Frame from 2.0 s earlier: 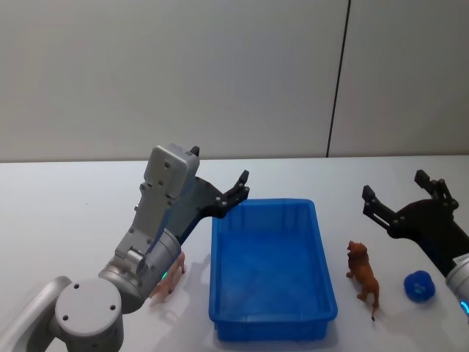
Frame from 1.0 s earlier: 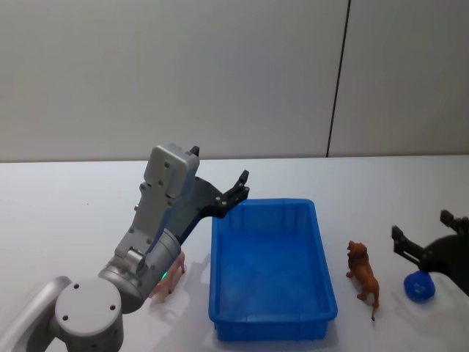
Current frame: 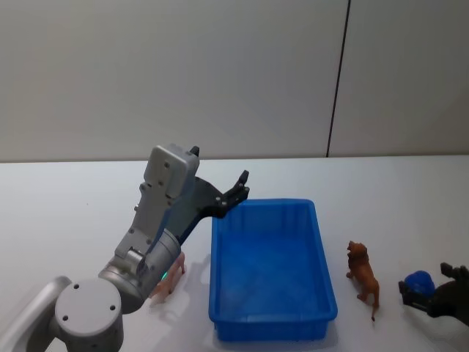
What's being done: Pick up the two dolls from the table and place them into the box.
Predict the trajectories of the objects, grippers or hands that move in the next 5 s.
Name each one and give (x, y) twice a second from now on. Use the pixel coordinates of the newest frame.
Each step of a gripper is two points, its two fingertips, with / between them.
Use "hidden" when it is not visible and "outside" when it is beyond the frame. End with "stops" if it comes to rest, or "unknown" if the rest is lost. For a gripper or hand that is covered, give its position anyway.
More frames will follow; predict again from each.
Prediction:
small round blue toy: (419, 286) (419, 285) (418, 281) (411, 248) (370, 264) (330, 281) (289, 297) (296, 302) (303, 307) stops
robot's right gripper: (402, 288)/(441, 270) (400, 296)/(433, 282) (407, 287)/(426, 280) (402, 257)/(417, 250) (366, 229)/(377, 221) (306, 239)/(316, 229) (265, 264)/(288, 235) (284, 255)/(315, 222) (330, 252)/(365, 225) (352, 271)/(386, 246) (354, 289)/(384, 268)

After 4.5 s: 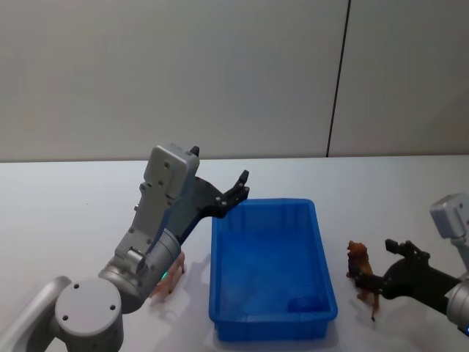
brown toy lion: (363, 272) (363, 272) (360, 270) (358, 247) (338, 212) (290, 238) (254, 263) (248, 263) stops
robot's left gripper: (197, 148)/(243, 172) (197, 148)/(243, 172) (197, 148)/(243, 172) (197, 148)/(243, 172) (197, 148)/(243, 172) (197, 148)/(243, 172) (197, 148)/(243, 172) (197, 148)/(243, 172) (191, 152)/(237, 175) (155, 183)/(203, 204) (131, 227)/(178, 246)
robot's right gripper: (352, 271)/(386, 246) (354, 289)/(384, 268) (356, 288)/(372, 277) (358, 266)/(369, 259) (343, 228)/(354, 220) (299, 225)/(310, 215) (281, 236)/(307, 211) (329, 230)/(364, 204) (366, 235)/(402, 211) (377, 237)/(413, 213) (380, 237)/(417, 214)

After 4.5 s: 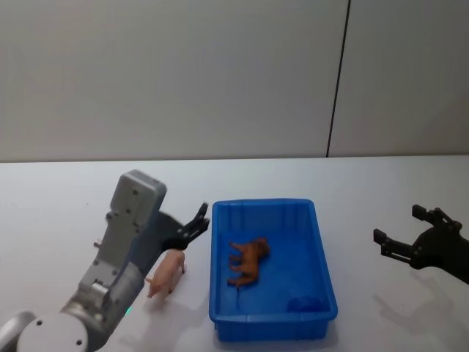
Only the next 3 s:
pink toy pig: (167, 272) (167, 272) (167, 272) (167, 272) (168, 270) (169, 269) (177, 233)
robot's left gripper: (155, 183)/(203, 204) (131, 227)/(178, 246) (130, 252)/(174, 272) (138, 259)/(179, 278) (153, 265)/(179, 277) (161, 268)/(176, 275) (163, 238)/(178, 246)

